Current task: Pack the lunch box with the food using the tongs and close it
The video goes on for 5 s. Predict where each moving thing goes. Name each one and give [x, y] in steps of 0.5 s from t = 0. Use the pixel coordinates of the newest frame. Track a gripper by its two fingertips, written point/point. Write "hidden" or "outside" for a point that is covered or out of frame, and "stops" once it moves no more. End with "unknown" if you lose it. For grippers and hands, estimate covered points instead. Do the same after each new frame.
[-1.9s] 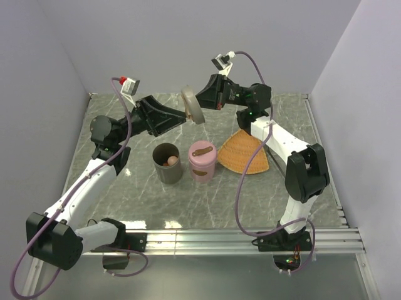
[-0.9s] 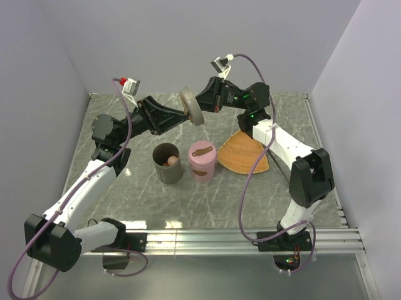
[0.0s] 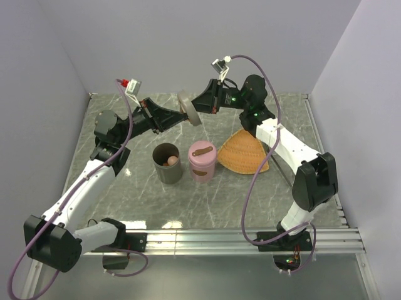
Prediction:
grey lid with leather strap: [189, 109] [186, 116] [169, 127] [160, 140] [164, 148] [166, 152] stops
robot's left gripper: [187, 115]/[187, 115] [183, 122]/[183, 122] [164, 131]/[164, 131] [156, 142]/[157, 143] [160, 146]/[160, 146] [162, 154]/[163, 155] [164, 153]/[164, 153] [164, 151]/[165, 153] [164, 149]/[166, 157] [161, 141]/[167, 157] [144, 122]/[147, 125]
robot's right gripper: [184, 107]/[184, 107] [183, 111]/[184, 110] [211, 99]/[217, 99] [216, 99]/[222, 98] [217, 101]/[224, 100] [219, 102]/[225, 102] [219, 105]/[225, 105] [220, 105]/[225, 105] [220, 106]/[225, 105] [220, 106]/[225, 106] [219, 111]/[226, 109]

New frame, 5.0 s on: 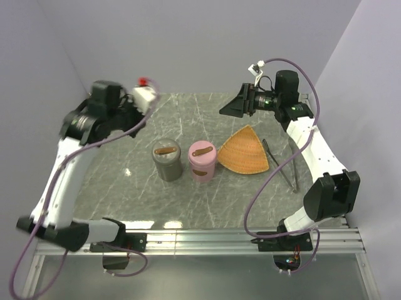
robot's left gripper: [144, 122]/[147, 125] [171, 148]/[171, 148] [173, 138]/[173, 137] [176, 140]/[176, 140] [175, 138]/[175, 138] [175, 137]/[175, 137] [166, 120]/[166, 120] [141, 111]/[161, 115] [129, 120]/[137, 115] [151, 146]/[153, 142] [162, 158]/[165, 155]
robot's right gripper: [219, 111]/[226, 109] [217, 120]/[226, 114] [218, 120]/[227, 114] [218, 121]/[228, 114] [219, 121]/[228, 114] [219, 121]/[228, 114] [223, 117]/[232, 111] [238, 118]/[252, 111] [232, 128]/[247, 129] [207, 142]/[218, 143] [201, 150]/[211, 153]

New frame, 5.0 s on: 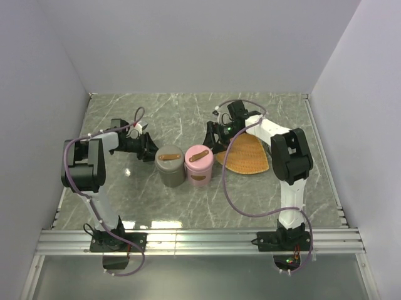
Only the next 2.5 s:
grey lid with leather strap: [170, 158] [169, 166] stops
grey cylindrical lunch container: [171, 167] [170, 176] stops
pink lidded lunch container: [199, 166] [199, 176] stops
robot's left gripper: [163, 159]/[165, 156] [165, 167]/[167, 164] [164, 167]/[167, 164] [157, 149]/[162, 145] [131, 111]/[148, 114] [124, 147]/[144, 149]
robot's right gripper: [201, 151]/[210, 153] [199, 163]/[209, 165] [199, 161]/[209, 162] [212, 125]/[222, 126] [235, 115]/[249, 109] [243, 159]/[259, 152]

